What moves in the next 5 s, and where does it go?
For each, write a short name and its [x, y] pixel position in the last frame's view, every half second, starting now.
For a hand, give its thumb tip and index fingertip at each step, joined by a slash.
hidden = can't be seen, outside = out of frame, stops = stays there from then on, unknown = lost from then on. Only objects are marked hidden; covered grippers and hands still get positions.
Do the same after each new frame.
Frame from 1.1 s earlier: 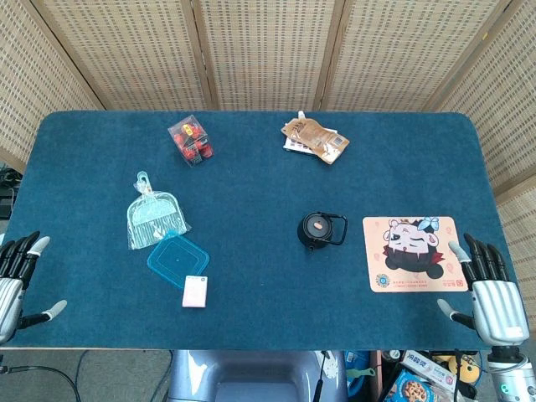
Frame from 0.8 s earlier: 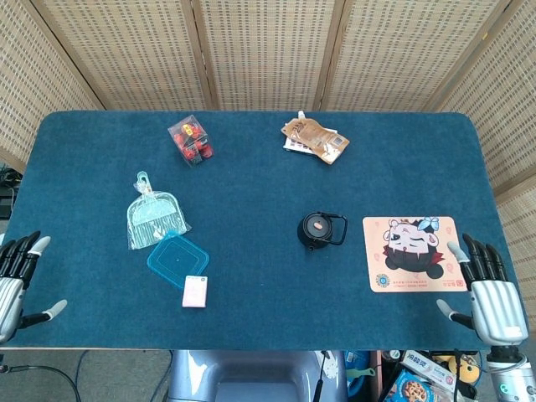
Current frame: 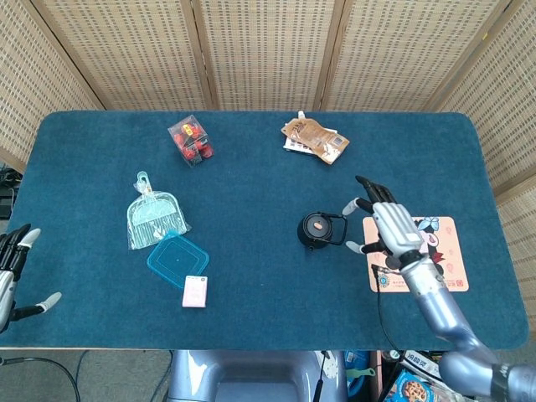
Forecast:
black teapot lid: [317, 226] [317, 226] [317, 226] [317, 226] [317, 226] [317, 226] [317, 226] [317, 226] [307, 233] [305, 260] [306, 277]
right robot hand: [348, 244]/[344, 213] [311, 227]/[310, 213] [308, 231]/[307, 218] [312, 233]/[311, 221] [315, 232]/[314, 221] [318, 231]/[317, 221] [319, 230]/[318, 222] [319, 230]/[318, 223] [311, 237]/[309, 230] [309, 264]/[306, 257] [308, 281]/[304, 275]

